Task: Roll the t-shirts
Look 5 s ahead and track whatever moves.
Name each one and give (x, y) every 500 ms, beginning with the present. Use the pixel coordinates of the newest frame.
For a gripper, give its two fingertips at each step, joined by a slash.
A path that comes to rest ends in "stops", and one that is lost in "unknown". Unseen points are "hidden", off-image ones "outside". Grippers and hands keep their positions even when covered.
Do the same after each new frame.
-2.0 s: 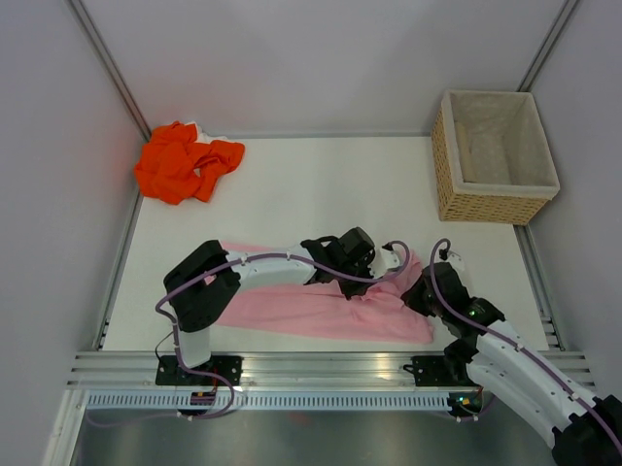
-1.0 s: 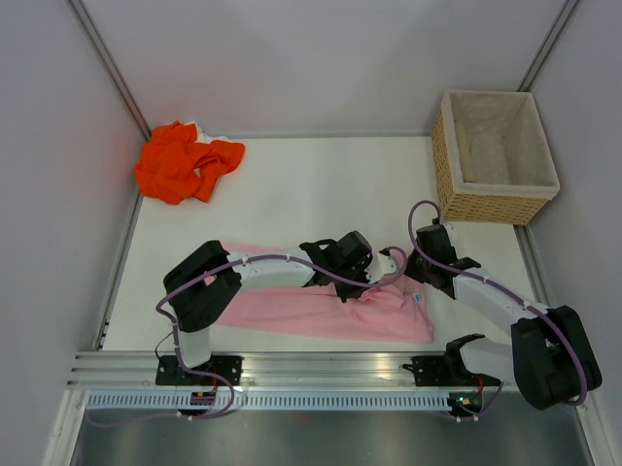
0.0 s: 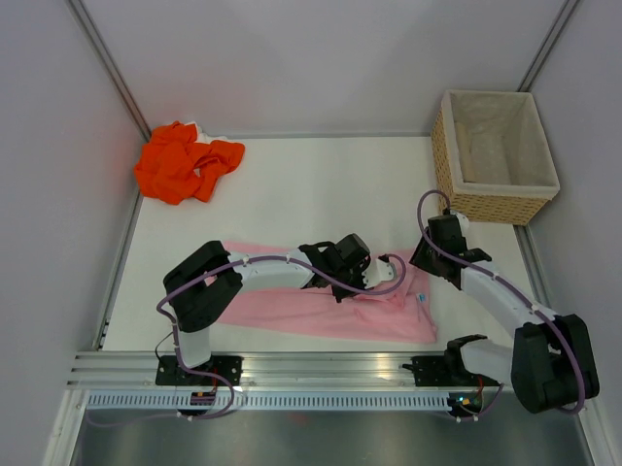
pink t-shirt: (323, 293) (323, 293) (323, 293) (323, 294) (325, 295) (323, 295) (316, 289) (316, 290) (316, 284) stops
robot's left gripper: (355, 295)/(355, 295) (355, 295)/(355, 295) (355, 294)/(355, 294) (355, 294)/(355, 294) (352, 288)/(353, 301) (274, 249)/(280, 255) (235, 258)/(241, 262) (232, 257)/(240, 262) (217, 263)/(224, 266) (212, 271)/(221, 275) (212, 273)/(221, 277)
robot's right gripper: (412, 259)/(422, 264) (398, 290)/(408, 295) (404, 302)/(404, 302) (409, 306)/(409, 306) (413, 292)/(419, 295) (412, 279)/(412, 279) (412, 278)/(412, 278) (406, 249)/(406, 249) (407, 255)/(407, 255) (397, 233)/(397, 233) (401, 282)/(401, 282)

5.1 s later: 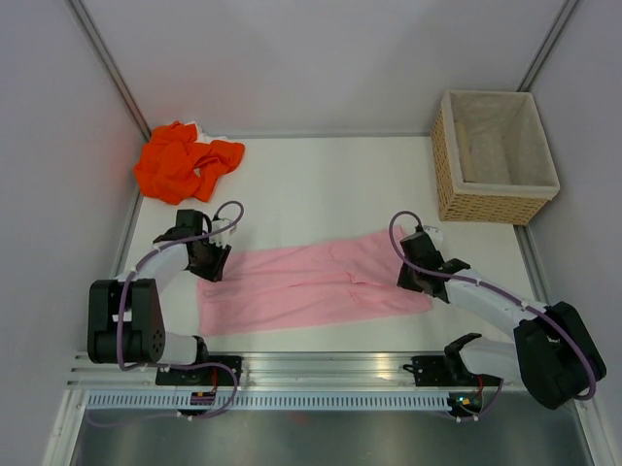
pink t-shirt: (316, 283) (316, 284) (315, 284) (310, 269) (305, 250) (300, 234) (300, 234) (304, 236) (314, 240) stops
robot's left gripper: (212, 274)/(221, 278) (206, 267)/(219, 274) (196, 270)/(212, 277) (192, 272)/(210, 280) (190, 266)/(208, 274) (190, 270)/(208, 279) (191, 272)/(209, 280) (194, 274)/(212, 283) (262, 268)/(270, 287) (266, 299)/(256, 325) (275, 307)/(262, 329)
robot's right gripper: (403, 281)/(403, 281) (406, 257)/(406, 257) (408, 296)/(408, 296) (388, 252)/(388, 252) (350, 162)/(350, 162) (341, 196)/(354, 197) (315, 309)/(330, 308) (318, 307)/(318, 307) (344, 311)/(355, 313) (339, 281)/(350, 271) (352, 344)/(350, 326)

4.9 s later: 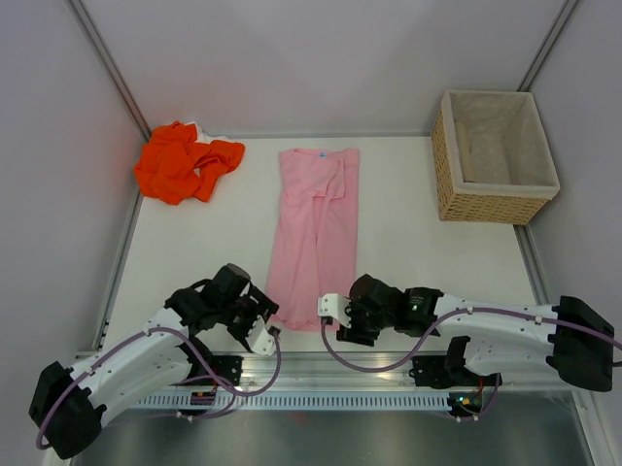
pink t-shirt: (314, 240) (315, 240) (316, 240) (318, 236) (317, 229) stops
robot's left gripper: (273, 305)/(260, 329) (276, 309)/(266, 325) (274, 315)/(274, 315) (284, 293)/(284, 293) (276, 280)/(276, 280) (271, 271)/(271, 271) (272, 269)/(272, 269) (268, 268)/(270, 271) (261, 251)/(265, 259) (270, 284)/(268, 308) (275, 283)/(274, 291)
robot's right gripper: (347, 339)/(347, 320) (349, 339)/(347, 323) (347, 330)/(347, 330) (347, 311)/(347, 311) (348, 288)/(348, 288) (351, 277)/(351, 277) (347, 274)/(355, 267) (342, 287)/(342, 287) stops

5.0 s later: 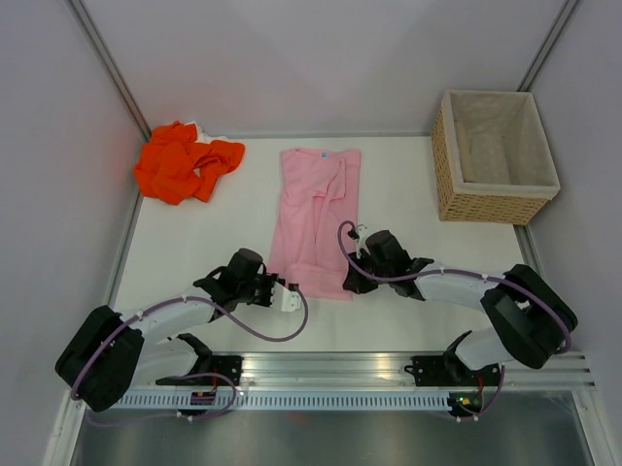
pink t-shirt: (315, 225) (315, 224) (315, 220) (315, 231) (316, 247) (316, 246) (315, 243) stops
robot's left gripper: (275, 284)/(274, 289) (273, 288)/(273, 288) (273, 288)/(273, 288) (272, 299)/(272, 299) (271, 302)/(271, 302) (272, 285)/(272, 285) (270, 278)/(270, 278) (270, 278)/(270, 279) (261, 272)/(262, 279) (258, 250)/(260, 263) (266, 287)/(264, 307)
robot's right gripper: (344, 286)/(344, 285) (334, 291)/(338, 280) (339, 302)/(340, 294) (345, 316)/(345, 316) (351, 310)/(351, 310) (350, 290)/(350, 290) (351, 282)/(352, 280) (339, 288)/(340, 287) (337, 294)/(337, 294) stops

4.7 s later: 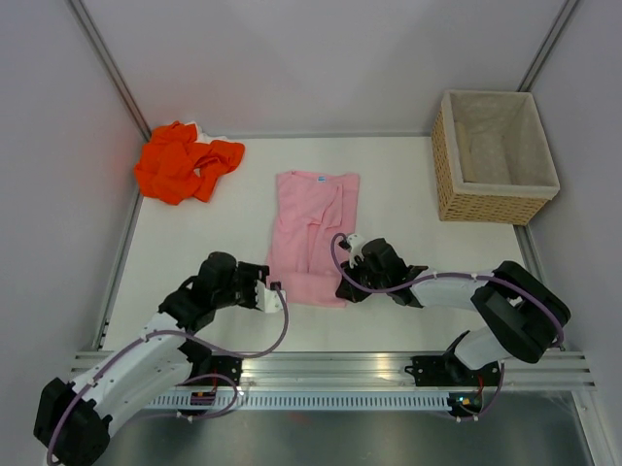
pink t-shirt: (311, 241) (311, 241) (311, 241) (312, 238) (311, 242) (307, 256) (305, 263) (306, 258) stops
robot's left gripper: (266, 267)/(267, 287) (268, 283)/(266, 299) (268, 289)/(268, 289) (267, 288)/(267, 288) (265, 291)/(265, 291) (257, 318)/(257, 318) (261, 296)/(261, 296) (262, 281)/(263, 288) (258, 260)/(263, 273) (258, 275)/(267, 288) (266, 276)/(266, 276)
robot's right gripper: (337, 293)/(337, 293) (337, 293)/(338, 293) (331, 292)/(335, 285) (339, 319)/(339, 308) (336, 307)/(336, 307) (341, 328)/(341, 328) (342, 302)/(342, 302) (344, 288)/(346, 283) (348, 269)/(354, 262) (348, 287)/(355, 283) (347, 285)/(347, 285)

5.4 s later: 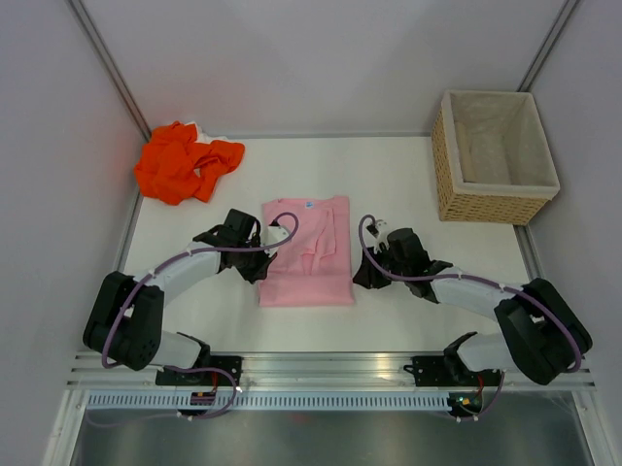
pink t-shirt: (306, 252) (306, 252) (306, 252) (307, 251) (308, 251) (308, 251) (308, 251) (308, 251) (303, 259) (301, 287) (303, 284)
robot's left gripper: (266, 276)/(266, 276) (265, 277)/(265, 277) (261, 275)/(262, 277) (263, 255)/(267, 280) (269, 290)/(266, 309) (267, 296)/(267, 296) (268, 292)/(268, 292) (269, 292)/(269, 292) (262, 305)/(262, 305) (249, 323)/(249, 323) (254, 300)/(254, 300)
robot's right gripper: (353, 280)/(358, 278) (346, 279)/(353, 277) (348, 278)/(348, 278) (350, 280)/(350, 280) (350, 280)/(350, 280) (347, 252)/(354, 246) (343, 311)/(346, 298) (350, 307)/(351, 294) (340, 308)/(340, 308) (331, 334)/(331, 334) (343, 305)/(343, 305)

